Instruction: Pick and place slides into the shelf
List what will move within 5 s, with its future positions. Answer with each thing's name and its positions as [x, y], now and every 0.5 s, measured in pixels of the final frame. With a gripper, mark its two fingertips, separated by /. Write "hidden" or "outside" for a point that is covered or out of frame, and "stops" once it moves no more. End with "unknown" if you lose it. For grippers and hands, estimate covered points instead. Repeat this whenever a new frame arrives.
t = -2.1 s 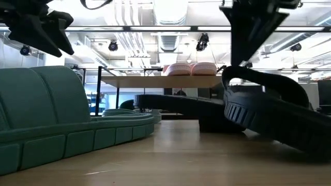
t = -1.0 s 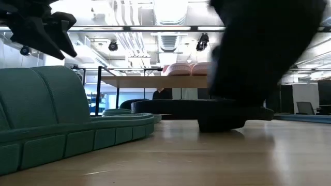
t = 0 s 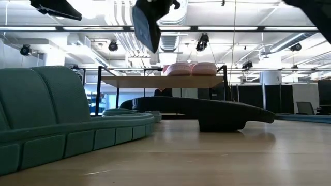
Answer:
black slide sandal: [147, 27] [148, 52] [149, 67] [148, 67] [146, 68] [144, 70] stops
black slide sandal: [203, 113] [203, 113] [203, 113] [203, 113] [203, 113] [203, 113] [203, 113] [203, 113] [206, 111] [206, 110] [205, 101]
robot's left gripper: [81, 17]/[81, 15] [83, 22]/[85, 21] [83, 23]/[86, 22] [83, 24]/[85, 24] [79, 23]/[82, 21] [79, 23]/[80, 22] [79, 24]/[80, 23] [78, 27]/[78, 26] [78, 27]/[78, 26] [78, 27]/[78, 26] [77, 29]/[76, 29]
robot's right gripper: [148, 26]/[149, 26] [147, 62]/[147, 62] [152, 65]/[152, 65] [151, 71]/[153, 68] [158, 51]/[161, 47] [178, 46]/[183, 46] [168, 62]/[177, 60] [171, 100]/[180, 91] [171, 112]/[181, 99] [182, 123]/[182, 105] [179, 109]/[179, 95]

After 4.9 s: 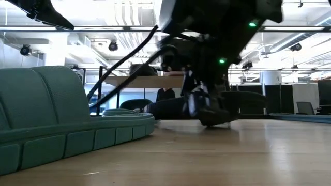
black slide sandal: [206, 107] [202, 73] [198, 38] [156, 32] [115, 26] [117, 57] [140, 94] [139, 91] [138, 90] [143, 107] [145, 114]
robot's left gripper: [77, 29]/[76, 29] [77, 30]/[76, 29] [77, 30]/[76, 30] [65, 50]/[64, 45] [68, 39]/[66, 29] [72, 50]/[70, 41] [82, 57]/[78, 49] [100, 70]/[95, 65] [100, 95]/[94, 93] [102, 85]/[95, 76] [88, 90]/[80, 89]
robot's right gripper: [182, 113]/[182, 96] [189, 95]/[190, 90] [174, 26]/[179, 27] outside [104, 13]/[109, 20] [86, 28]/[98, 49] [119, 31]/[136, 48] [156, 11]/[187, 29] [112, 60]/[137, 76] [129, 68]/[146, 77] [117, 57]/[137, 70]

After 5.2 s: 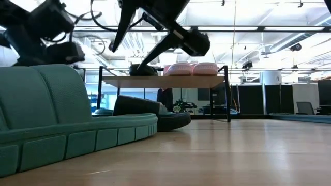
black slide sandal: [145, 114] [153, 114] [150, 114] [149, 114] [149, 114] [143, 113] [134, 92] [127, 59] [116, 57] [98, 103] [100, 106]
green slide sandal: [134, 112] [134, 112] [134, 112] [134, 112] [134, 112] hidden hidden hidden [138, 112] [148, 112] [149, 112]
robot's left gripper: [80, 104]/[73, 104] [80, 115]/[70, 110] [87, 95]/[76, 84] [73, 103]/[60, 96] [78, 113]/[66, 110] [84, 113]/[73, 108] [89, 91]/[78, 83] [95, 13]/[91, 3] [76, 41]/[73, 33] [71, 51]/[66, 41] [71, 63]/[65, 55]
robot's right gripper: [115, 52]/[137, 67] [121, 56]/[143, 71] [151, 68]/[168, 73] [152, 79]/[168, 80] [149, 93]/[162, 90] [152, 105]/[160, 98] [139, 65]/[139, 65] [143, 11]/[143, 11] [111, 44]/[111, 44] [100, 84]/[101, 83] [88, 62]/[99, 60]

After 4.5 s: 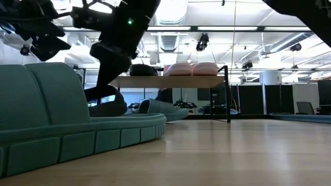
black slide sandal: [143, 70] [143, 70] [143, 70] [143, 70] [143, 70] [143, 70] [143, 70] [143, 70] [151, 70] [160, 69] [167, 69]
black slide sandal: [98, 103] [100, 106] [101, 107] [101, 107] [102, 107] [106, 96] [93, 27] [108, 49] [117, 54] [125, 59] [133, 63]
green slide sandal: [148, 112] [149, 112] [149, 112] [149, 112] [153, 112] [158, 112] stops
wooden shelf with black frame: [163, 92] [163, 92] [163, 92] [163, 92] [163, 92] [163, 92] [163, 92] [163, 92] [170, 92] [176, 92] [182, 91]
pink slide sandal: [178, 70] [178, 70] [178, 70] [178, 70] [178, 70] [178, 70] [178, 70] [178, 70] [184, 69] [190, 69] [195, 68]
pink slide sandal: [205, 69] [205, 69] [205, 69] [205, 69] [205, 69] [205, 69] [205, 69] [205, 69] [211, 69] [218, 68] [224, 68]
robot's left gripper: [71, 51]/[66, 41] [71, 63]/[65, 55] [83, 66]/[77, 63] [83, 77]/[77, 79] [85, 99]/[85, 104] [96, 85]/[96, 85] [99, 25]/[99, 25] [108, 41]/[108, 41] [121, 61]/[121, 61] [129, 59]/[129, 59] [133, 58]/[133, 58]
robot's right gripper: [100, 84]/[101, 83] [88, 62]/[99, 60] outside outside outside/[185, 1] outside outside outside outside stops

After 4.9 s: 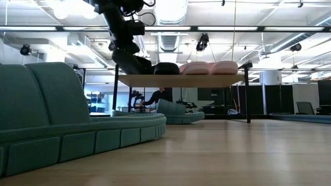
black slide sandal: [166, 69] [169, 68] [171, 68] [174, 68] stops
black slide sandal: [132, 63] [134, 63] [136, 63] [139, 63] [145, 64] [150, 65] stops
green slide sandal: [159, 112] [162, 112] [164, 112] stops
wooden shelf with black frame: [182, 91] [184, 91] [187, 91] stops
pink slide sandal: [194, 68] [197, 68] [200, 68] [202, 68] [204, 68] [204, 69] [203, 69] stops
pink slide sandal: [223, 68] [226, 67] [229, 67] [231, 67] [232, 67] [232, 68] [231, 68] [229, 67] stops
robot's left gripper: [132, 57]/[132, 57] [135, 58]/[135, 58] [135, 58]/[135, 58] [136, 57]/[136, 57] [143, 52]/[143, 52] [149, 62]/[149, 62] [147, 63]/[147, 63] [145, 66]/[145, 66] [142, 69]/[143, 70] [138, 61]/[141, 65] [133, 52]/[136, 56]
robot's right gripper: outside [190, 3]/[201, 5] [242, 52]/[242, 52] [251, 75]/[251, 75] [248, 75]/[248, 75] [248, 75]/[248, 75] [248, 75]/[248, 75] [247, 74]/[247, 74] [245, 70]/[245, 70] stops

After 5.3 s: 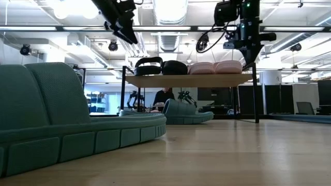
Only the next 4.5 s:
black slide sandal: [175, 68] [175, 68] [176, 68] [178, 68] [178, 68] [178, 68] [178, 68] [178, 68] [180, 69] [186, 69]
black slide sandal: [148, 66] [148, 66] [149, 67] [151, 67] [151, 66] [151, 66] [151, 66] [150, 68] [152, 69] [158, 69]
wooden shelf with black frame: [189, 91] [189, 91] [191, 91] [192, 91] [192, 91] [192, 91] [192, 91] [192, 91] [195, 91] [201, 91]
pink slide sandal: [201, 68] [201, 68] [203, 68] [205, 68] [205, 68] [205, 68] [205, 68] [205, 68] [207, 68] [213, 68]
pink slide sandal: [228, 67] [228, 67] [229, 67] [231, 67] [231, 67] [231, 67] [231, 67] [231, 67] [233, 67] [239, 67]
robot's left gripper: [131, 42]/[135, 42] [133, 47]/[138, 45] [143, 59]/[149, 57] [150, 64]/[154, 61] [143, 44]/[148, 41] [132, 61]/[136, 58] [126, 66]/[129, 62] [130, 72]/[132, 67] [130, 71]/[133, 67] [133, 66]/[136, 62]
robot's right gripper: [250, 67]/[250, 67] [256, 54]/[256, 54] [240, 50]/[240, 50] [222, 54]/[222, 54] [193, 43]/[193, 43] [165, 47]/[165, 47] [151, 50]/[151, 50] [143, 66]/[143, 66] [157, 74]/[157, 74] [163, 76]/[163, 76]

